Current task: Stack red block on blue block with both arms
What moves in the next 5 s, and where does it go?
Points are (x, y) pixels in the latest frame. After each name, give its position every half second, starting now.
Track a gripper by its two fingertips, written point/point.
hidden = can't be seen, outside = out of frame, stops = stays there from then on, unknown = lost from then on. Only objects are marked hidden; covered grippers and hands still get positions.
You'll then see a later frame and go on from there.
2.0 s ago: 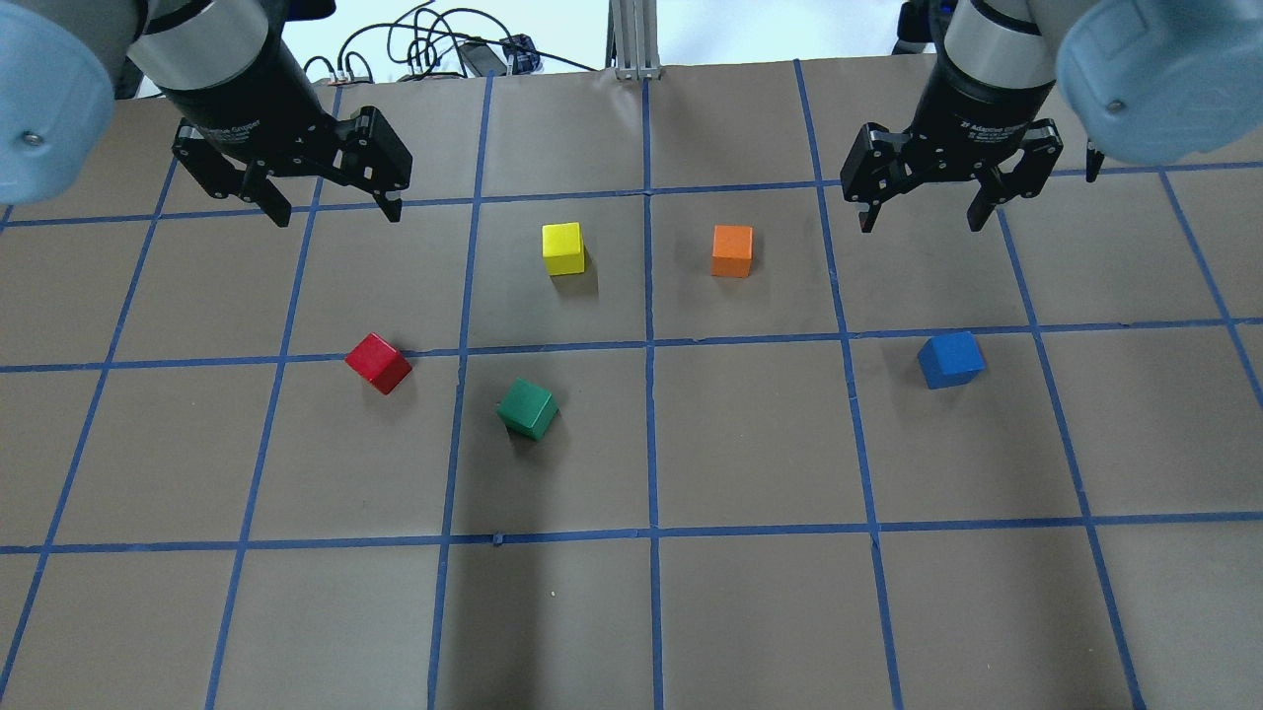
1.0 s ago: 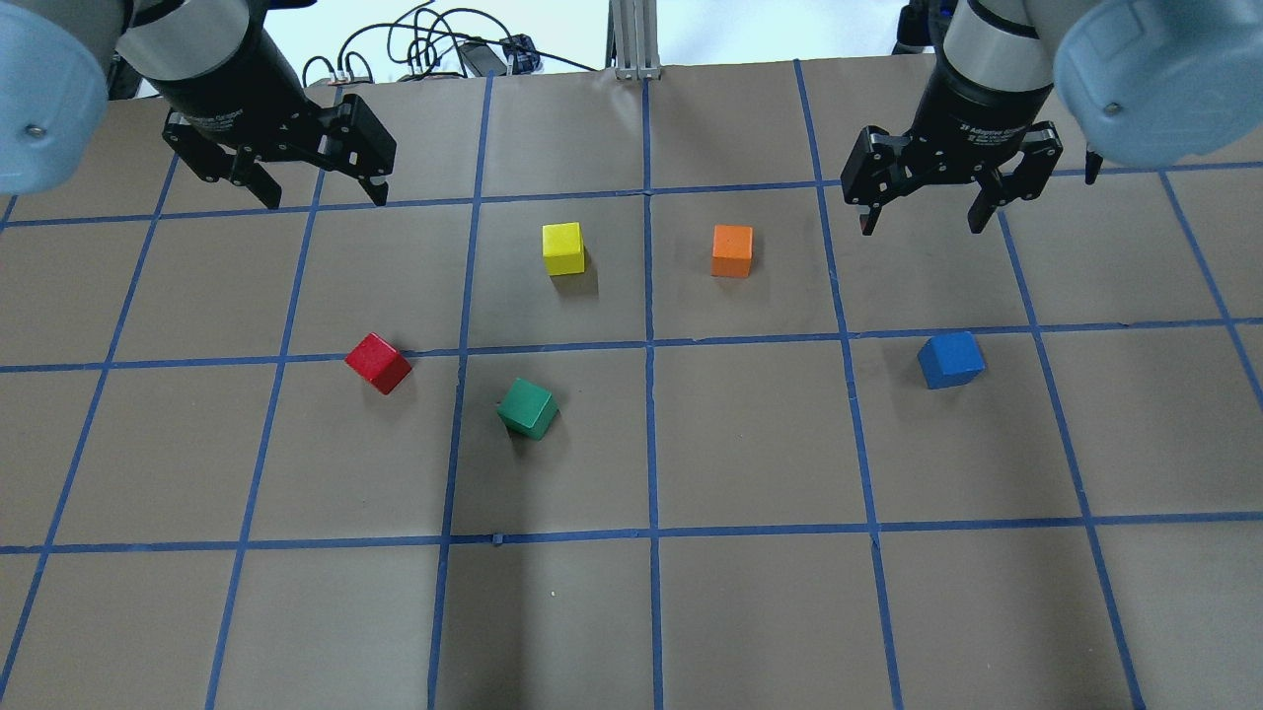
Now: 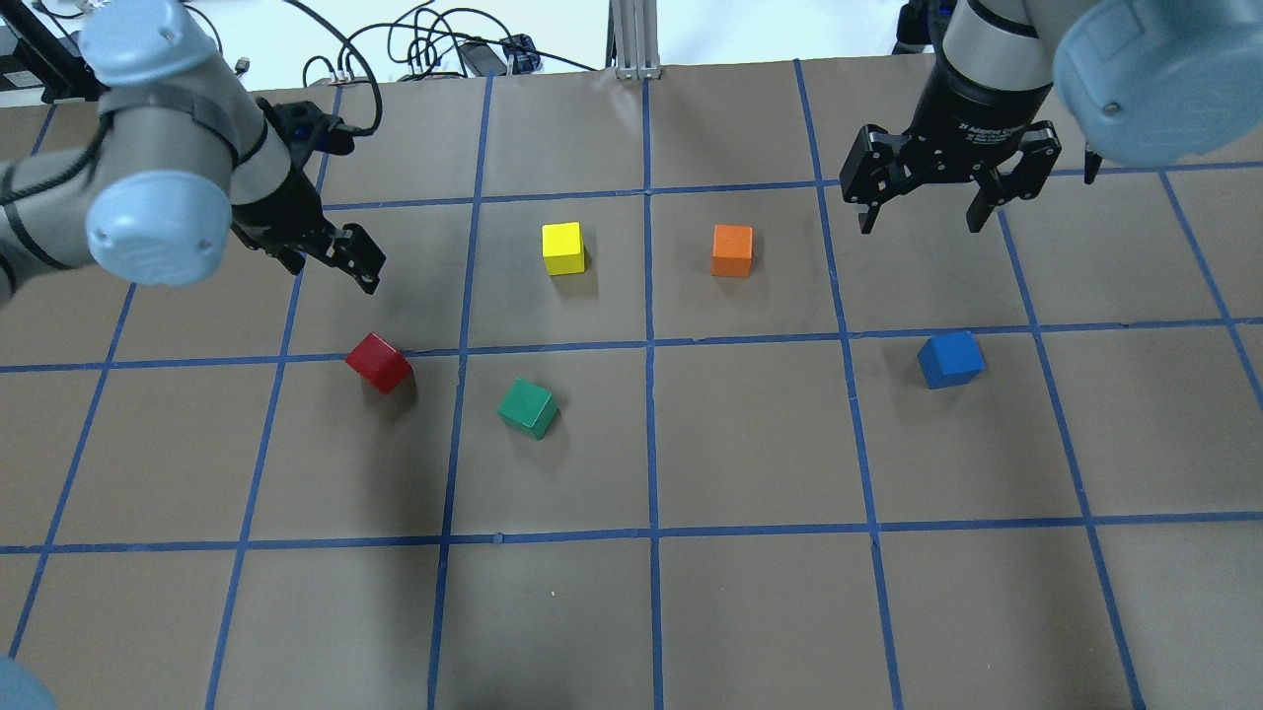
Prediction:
red block: (377, 363) (377, 363) (377, 363) (386, 329) (483, 282) (572, 287) (637, 321) (651, 318) stops
robot's left gripper: (303, 270)/(371, 286) (339, 330)/(397, 353) (351, 347)/(404, 371) (363, 333)/(397, 345) (450, 269)/(490, 272) (582, 280)/(624, 279) (621, 320)/(661, 320) (610, 286)/(673, 294) (507, 198)/(586, 198) (352, 153)/(445, 154) (285, 184)/(387, 182)
robot's right gripper: (868, 226)/(967, 225) (869, 226)/(968, 224) (868, 229)/(967, 228) (868, 236)/(967, 234) (869, 236)/(968, 234) (869, 235)/(968, 234) (869, 236)/(968, 234) (866, 241)/(964, 240) (854, 239)/(950, 236) (765, 243)/(851, 232) (686, 261)/(761, 240)

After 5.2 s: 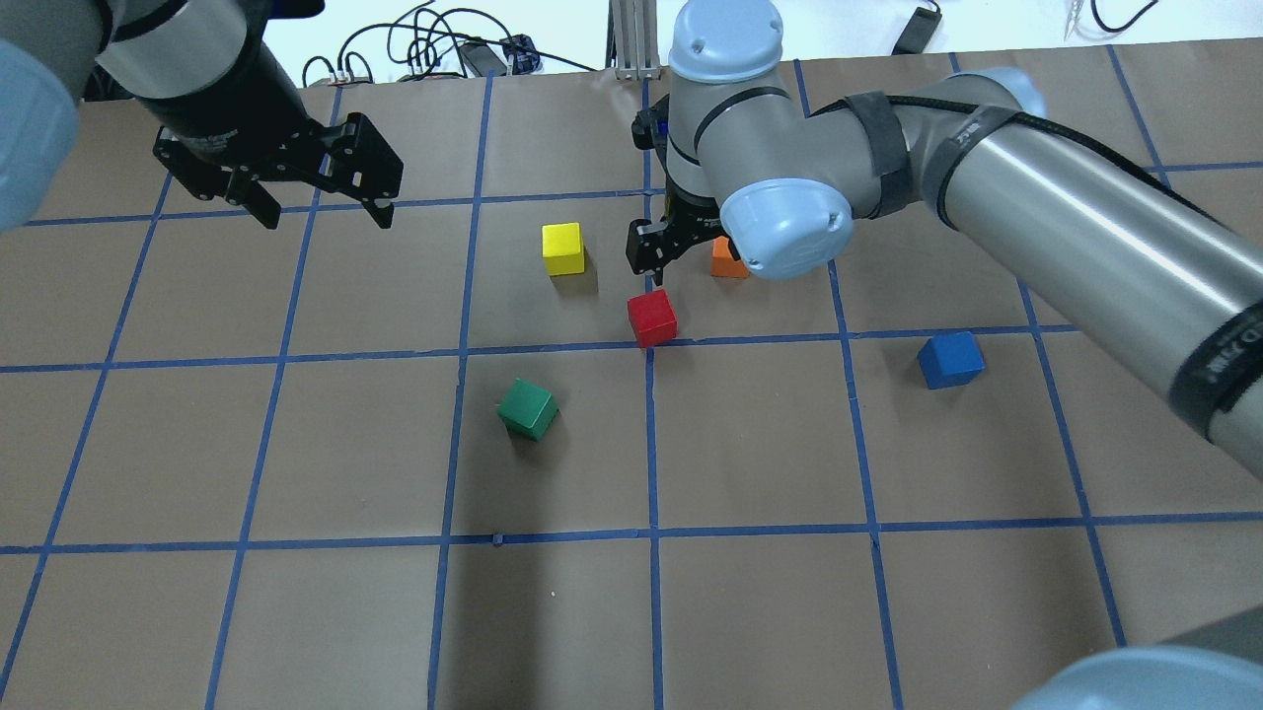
red block: (651, 318) (651, 318) (651, 318) (651, 318) (657, 314) (674, 308) (801, 262) (894, 281) (955, 302) (972, 322) (973, 334)
robot's left gripper: (282, 213)/(385, 211) (253, 209)/(355, 203) stops
robot's right gripper: (664, 274)/(736, 251) (636, 301)/(703, 279) (623, 315)/(688, 294) (624, 323)/(686, 303) (634, 326)/(677, 312) (652, 316)/(691, 303) (777, 266)/(823, 262) (877, 276)/(926, 274) (941, 303)/(987, 299) (960, 323)/(1004, 315) (955, 337)/(999, 329)

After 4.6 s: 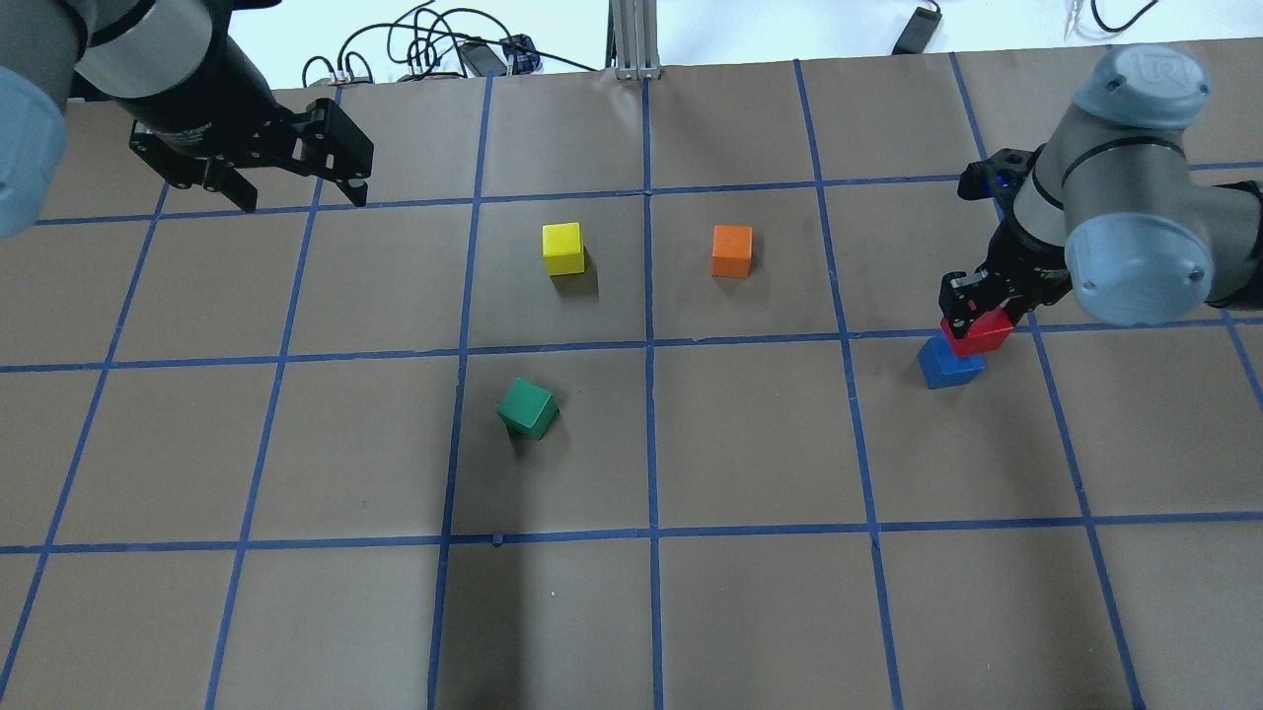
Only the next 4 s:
robot's right gripper: (959, 328)/(1003, 320) (954, 339)/(998, 331) (954, 343)/(997, 336) (947, 342)/(1007, 332) (951, 329)/(1023, 316) (983, 293)/(1073, 284) (941, 264)/(1044, 260) (872, 280)/(976, 277) (855, 289)/(958, 284)

